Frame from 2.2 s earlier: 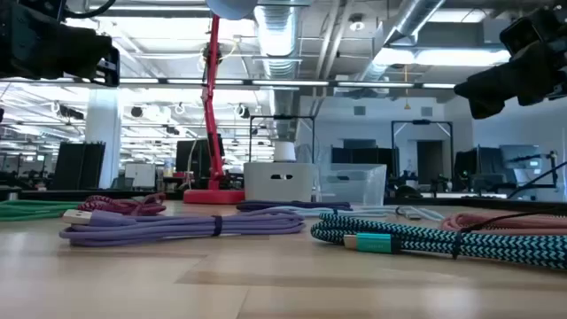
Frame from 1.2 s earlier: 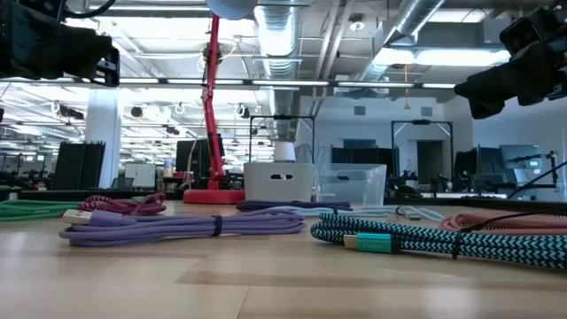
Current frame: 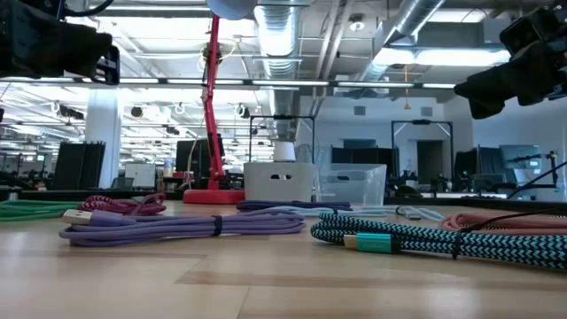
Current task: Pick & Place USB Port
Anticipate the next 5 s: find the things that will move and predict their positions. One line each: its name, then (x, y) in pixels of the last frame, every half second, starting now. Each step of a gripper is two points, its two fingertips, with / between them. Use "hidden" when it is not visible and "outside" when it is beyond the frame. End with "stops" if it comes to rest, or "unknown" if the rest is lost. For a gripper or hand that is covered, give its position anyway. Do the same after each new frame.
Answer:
robot's left gripper: (109, 41)/(96, 36) (109, 39)/(96, 34) (110, 34)/(96, 29) (110, 33)/(96, 28) (110, 30)/(97, 24) (110, 21)/(97, 16) (110, 21)/(97, 15) (111, 18)/(98, 12) (141, 43)/(134, 37) (150, 39)/(145, 33) (169, 34)/(166, 30)
robot's right gripper: (467, 85)/(456, 92) (467, 85)/(456, 92) (467, 85)/(455, 91) (465, 84)/(454, 91) (465, 84)/(454, 91) (462, 79)/(451, 86) (461, 75)/(451, 82) (460, 72)/(450, 80) (462, 53)/(451, 65) (466, 25)/(455, 37) (455, 48)/(451, 58)

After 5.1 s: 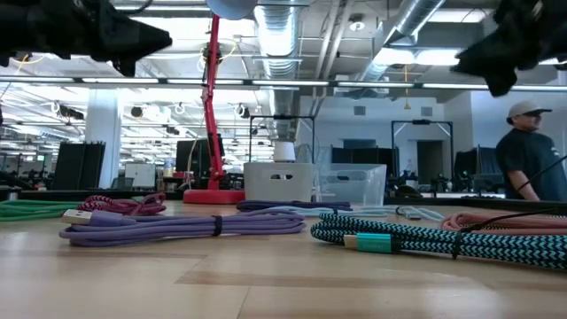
white USB cable bundle: (401, 213) (401, 213) (401, 213) (401, 213) (401, 213) (401, 213) (401, 213) (401, 213) (408, 211) (404, 185) (387, 163)
robot's right gripper: (452, 68)/(449, 76) (442, 119)/(443, 123) (432, 124)/(434, 125) (417, 105)/(418, 107) (415, 144)/(423, 146) (411, 176)/(420, 178) (399, 199)/(410, 199) (395, 222)/(405, 221) (396, 218)/(397, 218) (388, 187)/(388, 187) (376, 128)/(376, 128)

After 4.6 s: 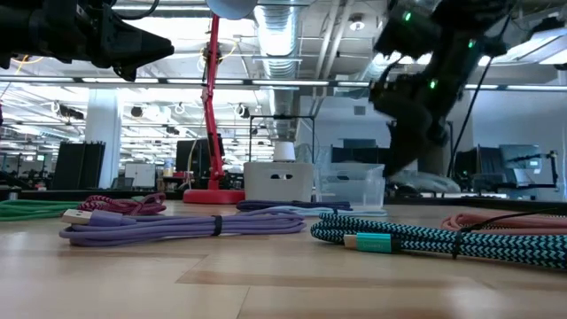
white USB cable bundle: (403, 178) (383, 159) (362, 139) (354, 153) (350, 175) (350, 191) (351, 197) stops
robot's right gripper: (385, 172)/(385, 172) (373, 123)/(373, 123) (357, 130)/(357, 130) (335, 137)/(335, 137) (342, 178)/(342, 178) (343, 183)/(343, 183) (340, 180)/(344, 180) (338, 111)/(340, 112) (351, 47)/(352, 51) (349, 46)/(350, 49) (359, 20)/(357, 25)

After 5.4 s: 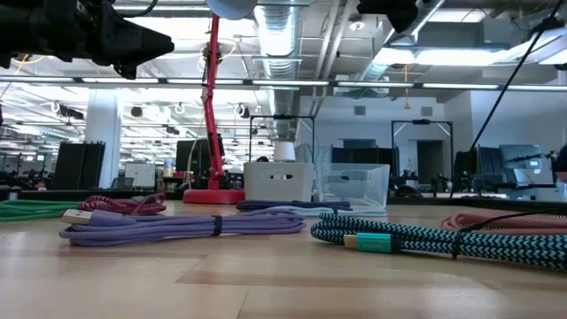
pink USB cable bundle: (526, 226) (526, 226) (526, 226) (526, 226) (526, 226) (526, 226) (527, 225) (528, 224) (530, 225) (531, 225) (506, 173)
robot's right gripper: (361, 3)/(358, 9) (420, 37)/(414, 43) (454, 46)/(447, 53) (452, 77)/(446, 82) (513, 158)/(485, 159) outside/(532, 159) outside outside outside outside outside

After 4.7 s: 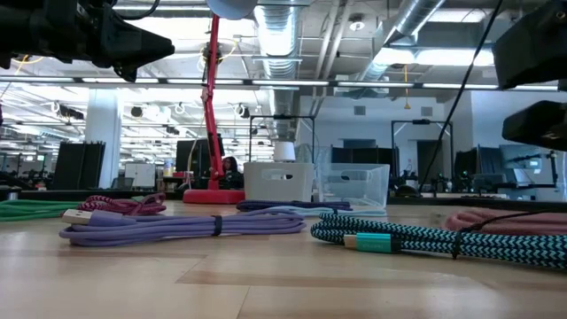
pink USB cable bundle: (530, 224) (491, 139) (423, 108) (360, 99) (349, 124) (338, 149) (344, 178) (348, 196) stops
robot's right gripper: outside (538, 157)/(537, 157) (417, 89)/(417, 89) (360, 101)/(360, 101) (347, 112)/(348, 112) (337, 155)/(337, 155) (343, 183)/(343, 183) (338, 160)/(344, 160) (370, 110)/(370, 112) (438, 98)/(433, 104) (521, 141)/(504, 146)

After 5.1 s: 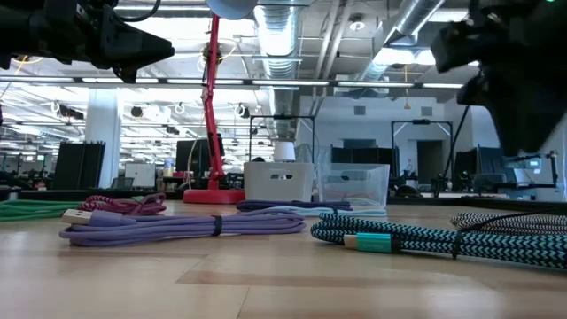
black-and-white braided cable bundle: (524, 225) (524, 225) (524, 225) (470, 186) (362, 143) (318, 126) (305, 113) (293, 96) (281, 79) (277, 74) (276, 74)
robot's left gripper: (174, 51)/(171, 46) (174, 51)/(171, 46) (174, 51)/(171, 46) (175, 53)/(172, 48) (189, 60)/(185, 52) (235, 71)/(234, 65) (260, 66)/(258, 59) (262, 60)/(259, 51) (265, 49)/(262, 40) (265, 48)/(264, 41) (265, 49)/(265, 49)
robot's right gripper: (539, 157)/(517, 159) outside outside (483, 194)/(481, 194) (350, 145)/(350, 145) (315, 129)/(315, 129) (297, 115)/(297, 115) (281, 89)/(281, 89) (274, 81)/(274, 81) (271, 74)/(271, 75) (272, 78)/(273, 79)

